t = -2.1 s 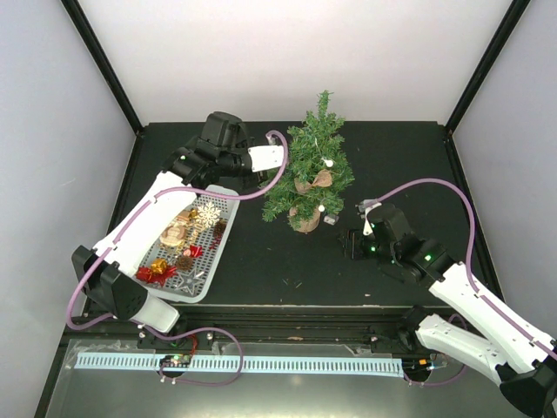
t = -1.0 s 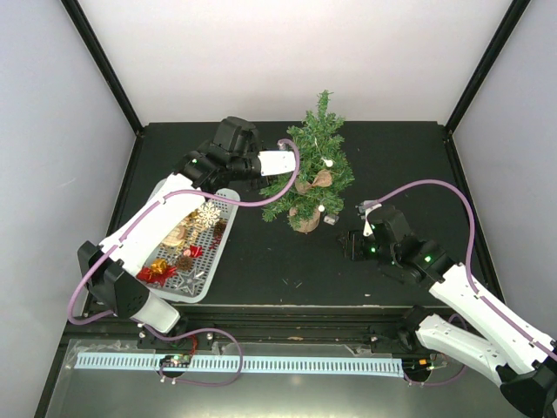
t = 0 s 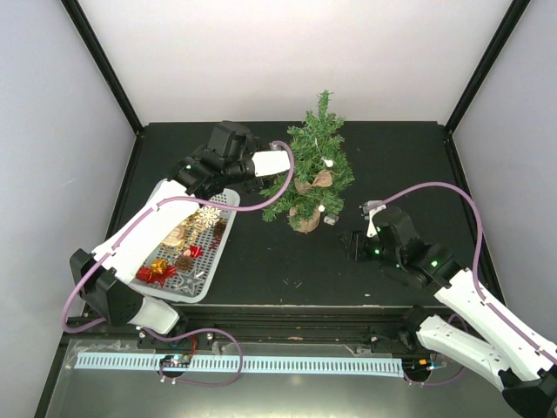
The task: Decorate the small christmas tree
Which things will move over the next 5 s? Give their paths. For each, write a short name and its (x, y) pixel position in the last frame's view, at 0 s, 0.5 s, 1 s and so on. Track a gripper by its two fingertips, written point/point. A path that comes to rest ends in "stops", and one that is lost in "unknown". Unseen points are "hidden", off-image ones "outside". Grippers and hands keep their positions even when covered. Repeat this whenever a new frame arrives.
robot's left gripper: (266, 149)/(274, 176) (229, 126)/(246, 156) (170, 165)/(185, 181) (173, 238)/(182, 252) (162, 222)/(178, 240) (170, 217)/(176, 222) (177, 208)/(191, 220) (182, 204)/(197, 216) (185, 207)/(194, 214) (189, 219)/(199, 230) (190, 231)/(199, 243)
robot's right gripper: (339, 238)/(357, 236) (340, 238)/(359, 237) (350, 240)/(369, 238) (347, 255)/(364, 256) (343, 254)/(359, 255) (342, 255)/(358, 257) stops

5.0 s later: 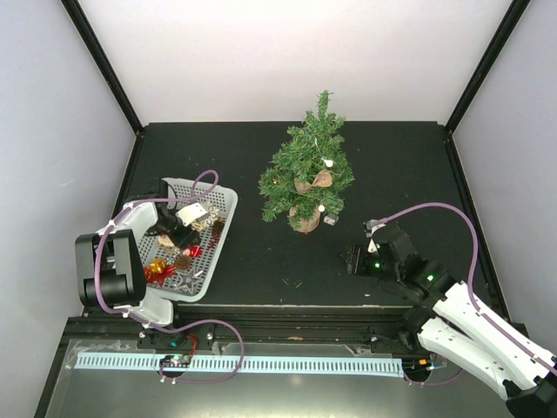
small red Santa ornament: (191, 251) (193, 241) (194, 228) (205, 218) (242, 249) (248, 263) (246, 266) (249, 263) (274, 240) (364, 177) (357, 156)
robot's left gripper: (190, 231)/(199, 243) (193, 245)/(200, 256) (195, 242)/(195, 243) (209, 209)/(209, 209) (250, 242)/(250, 242) (256, 257)/(256, 257) (255, 258)/(255, 259) (255, 256)/(253, 261) (254, 220)/(252, 258) (238, 183)/(248, 212) (237, 163)/(252, 187)
robot's right gripper: (338, 254)/(353, 256) (338, 255)/(353, 257) (337, 255)/(352, 256) (321, 261)/(335, 257) (282, 252)/(294, 243) (259, 260)/(267, 252) (254, 262)/(258, 258) (256, 262)/(256, 262) (274, 245)/(274, 245) (380, 179)/(380, 179) (368, 159)/(368, 159)

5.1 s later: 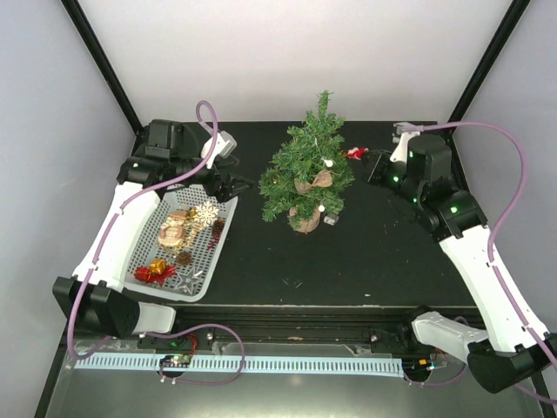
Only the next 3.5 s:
small red Santa ornament: (356, 153) (346, 145) (339, 145) (336, 153) stops
robot's left gripper: (238, 162)/(252, 184) (237, 160)/(252, 181) (238, 161)/(253, 182) (239, 162)/(253, 183) (239, 162)/(253, 184) (232, 162)/(248, 184) (199, 175)/(222, 212) (204, 217)/(223, 255)
robot's right gripper: (364, 155)/(364, 155) (354, 145)/(354, 145) (345, 147)/(345, 147) (339, 157)/(339, 157) (335, 157)/(344, 158) (346, 155)/(378, 156) (392, 207)/(426, 196) (418, 263)/(450, 244)

